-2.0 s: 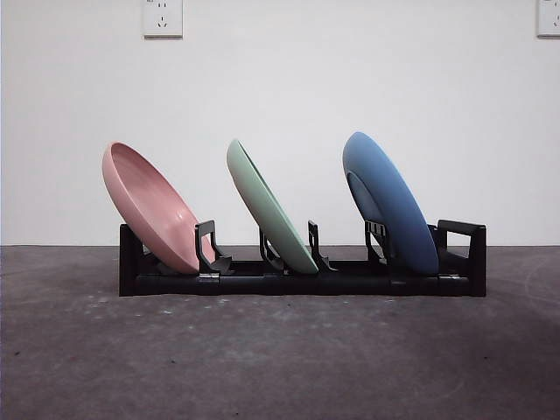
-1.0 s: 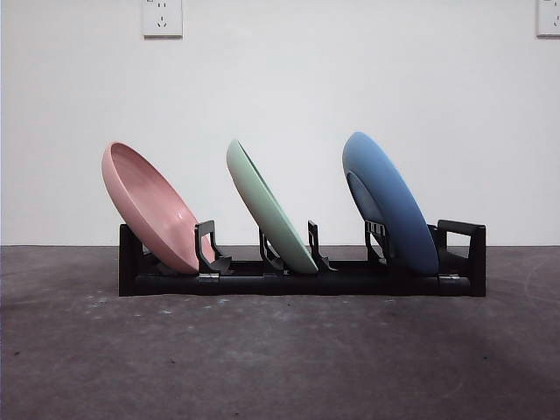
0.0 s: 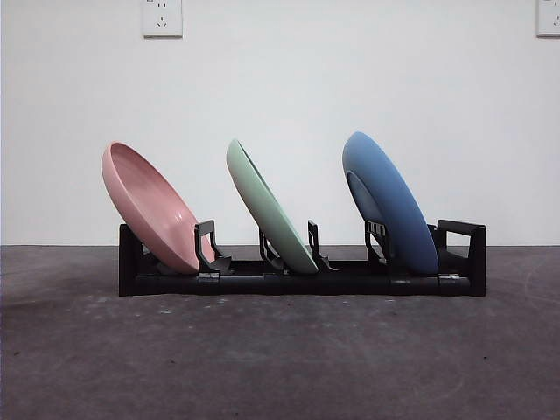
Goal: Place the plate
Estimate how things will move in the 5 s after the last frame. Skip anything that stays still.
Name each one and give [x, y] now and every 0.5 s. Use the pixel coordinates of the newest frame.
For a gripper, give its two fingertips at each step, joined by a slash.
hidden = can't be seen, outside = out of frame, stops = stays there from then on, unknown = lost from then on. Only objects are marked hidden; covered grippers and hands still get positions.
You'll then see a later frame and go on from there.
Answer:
blue plate: [390, 204] [390, 204] [390, 204] [390, 204] [389, 196] [384, 144] [378, 54] [388, 35] [359, 103] [296, 237] [270, 296]
right gripper: outside outside [394, 61]/[444, 95] [338, 122]/[371, 140] [349, 137]/[361, 135] [349, 111]/[360, 108] outside outside outside [219, 296]/[229, 284] [215, 324]/[226, 310]

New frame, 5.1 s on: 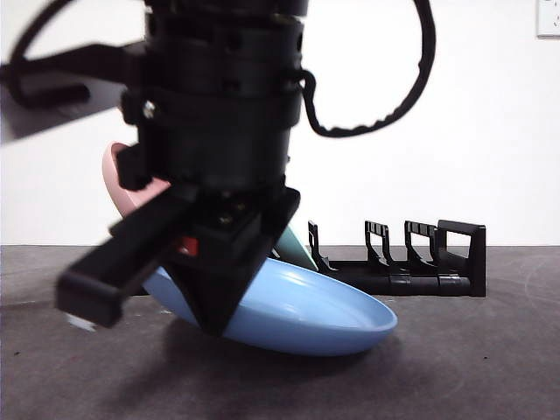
blue plate: [268, 304] [272, 325] [260, 338] stops
pink plate: [157, 207] [157, 207] [157, 207] [157, 207] [157, 207] [157, 207] [157, 207] [156, 207] [151, 200] [146, 179] [129, 143]
left gripper: outside outside outside outside [80, 91]/[129, 96] [95, 134]/[138, 152] [111, 143]/[136, 156] [107, 145]/[126, 155] [109, 143]/[115, 149] [106, 120]/[113, 126] [86, 85]/[93, 91]
right gripper: [213, 335]/[224, 320] [197, 396]/[232, 343] [229, 205]/[277, 179] [382, 71]/[416, 68] [483, 15]/[519, 26] [497, 6]/[533, 18] [493, 5]/[529, 18] stops

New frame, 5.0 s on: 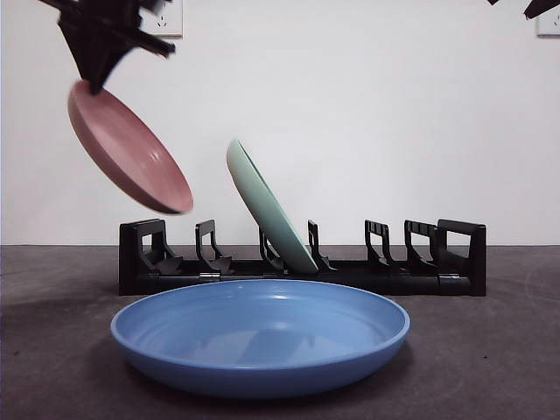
pink plate: [130, 147] [98, 90] [83, 84] [106, 122] [164, 204] [221, 280] [256, 322] stops
left gripper: [87, 88]/[95, 94] [40, 35]/[48, 40] outside outside [34, 187]/[44, 179] [100, 264]/[112, 260] [115, 286]/[144, 277] [95, 259]/[149, 238] outside outside outside
right gripper: [492, 4]/[527, 18] [488, 6]/[523, 20] [490, 8]/[526, 22] [492, 10]/[529, 25] [493, 12]/[530, 27] [493, 12]/[530, 27] [491, 11]/[527, 27] [454, 25]/[491, 44] [358, 61]/[393, 84] [244, 89]/[272, 115] [221, 120]/[247, 142]

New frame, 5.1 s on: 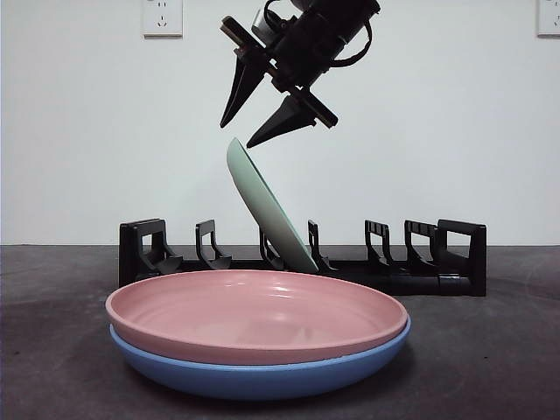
green plate: [270, 208] [270, 208] [268, 187] [270, 115] [253, 40] [242, 10] [301, 0] [306, 47] [293, 221] [261, 285] [235, 300]
right gripper: [221, 127]/[248, 147] [222, 144]/[242, 151] [224, 133]/[240, 128] [227, 94]/[244, 87] outside outside outside [237, 12]/[248, 3] [233, 221]/[244, 204] [201, 310]/[215, 290] [166, 344]/[202, 304]

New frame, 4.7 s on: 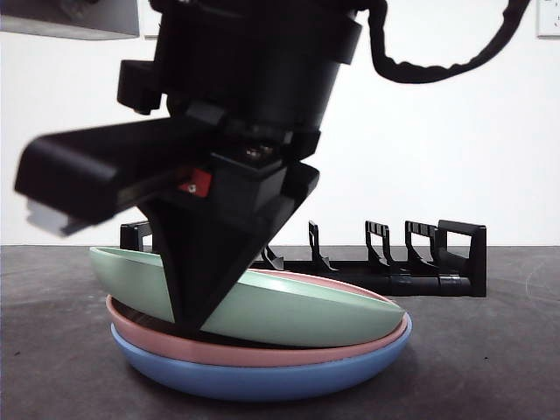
green plate: [247, 299] [228, 300] [253, 310] stops
right gripper: [187, 332]/[201, 311] [154, 352]/[203, 299] [147, 368]/[201, 301] [181, 161]/[235, 135] [349, 90]/[392, 80] [503, 81]/[530, 75] [541, 79]/[558, 74] [542, 79]/[558, 74] [543, 80]/[558, 74] outside outside

